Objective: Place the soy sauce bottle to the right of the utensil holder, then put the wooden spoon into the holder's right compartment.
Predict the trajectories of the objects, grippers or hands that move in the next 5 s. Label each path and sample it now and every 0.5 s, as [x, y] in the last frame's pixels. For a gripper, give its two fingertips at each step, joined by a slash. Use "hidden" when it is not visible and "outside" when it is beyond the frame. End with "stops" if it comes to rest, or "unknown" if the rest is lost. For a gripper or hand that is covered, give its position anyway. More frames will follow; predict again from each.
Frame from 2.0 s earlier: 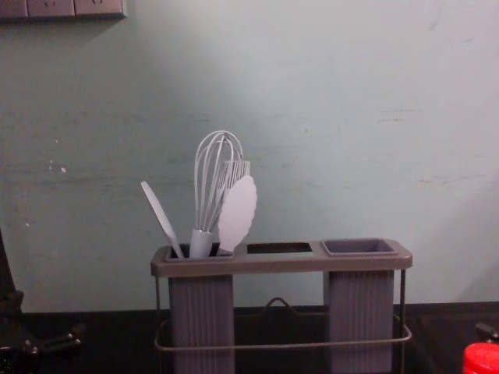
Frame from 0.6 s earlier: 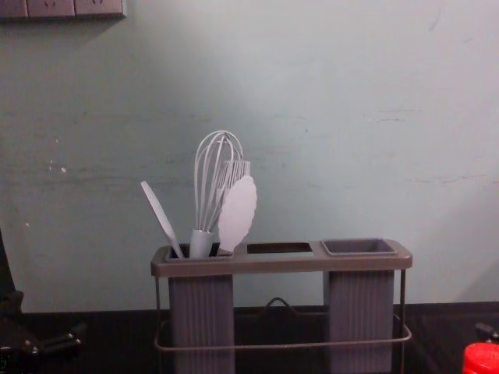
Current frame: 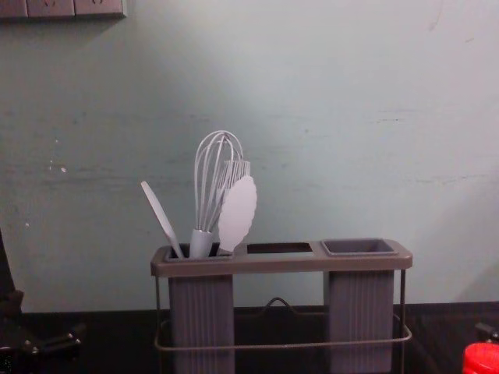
robot's right gripper: [484, 334]/outside [484, 334]/outside [484, 334]/outside [492, 337]/outside outside outside outside outside outside outside/[474, 339] outside/[471, 345]

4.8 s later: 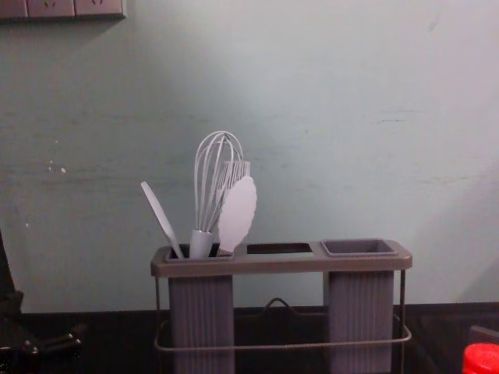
soy sauce bottle with red cap: [482, 361] [482, 360] [488, 349] [491, 343] hidden hidden [486, 334] [479, 320] [468, 317] [454, 318] [445, 319]
robot's right gripper: outside/[472, 342] outside/[468, 347] [442, 369]/[462, 349] [473, 326]/[492, 306] outside outside [476, 244]/[496, 236] [463, 243]/[482, 235] [449, 240]/[468, 234] [431, 244]/[450, 238] [423, 246]/[442, 240]

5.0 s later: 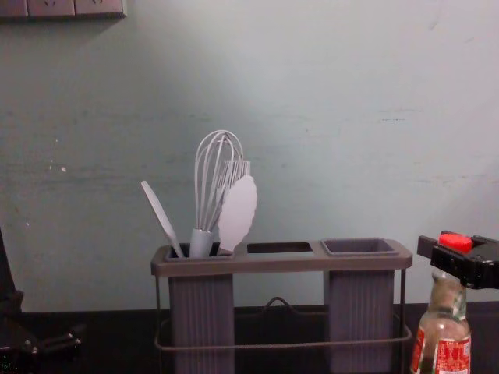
robot's right gripper: [423, 246]/[442, 240] [417, 249]/[443, 242] [426, 227]/[473, 214] [448, 224]/outside [430, 242]/[485, 218] [371, 322]/[430, 284] outside/[403, 339] outside/[397, 342] outside/[398, 342] outside/[397, 342] outside

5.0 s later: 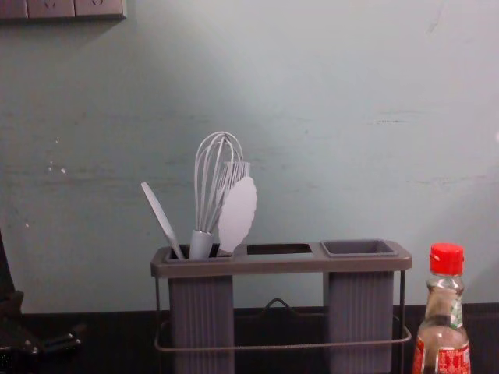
robot's right gripper: outside outside outside outside outside outside outside outside outside outside [423, 363]/[480, 321]

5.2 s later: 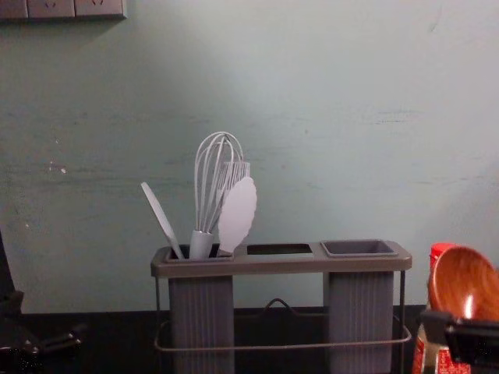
wooden spoon: [467, 298] [479, 232] [490, 201] [490, 204] [490, 206] [484, 190] [453, 185] [400, 143] [358, 112] [349, 106] [346, 142]
robot's right gripper: [431, 329]/[491, 286] [446, 264]/outside [467, 230]/outside [470, 237]/outside [470, 235]/outside [463, 226]/outside [394, 148]/[457, 123] [343, 95]/[399, 77] [312, 68]/[364, 55] [308, 62]/[359, 54] [307, 96]/[356, 90]

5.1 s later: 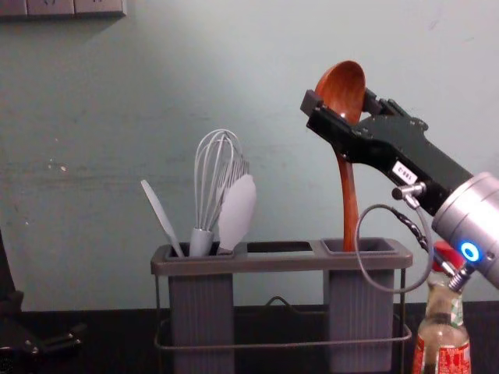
wooden spoon: [345, 150] [349, 177] [351, 198] [350, 211] [339, 230] [333, 241] stops
robot's right gripper: [308, 100]/[356, 95] [313, 128]/[361, 122] [315, 152]/[363, 145] [316, 160]/[366, 152] [323, 121]/[382, 116] [372, 74]/[435, 67] [436, 63]/outside [471, 95]/outside outside outside outside

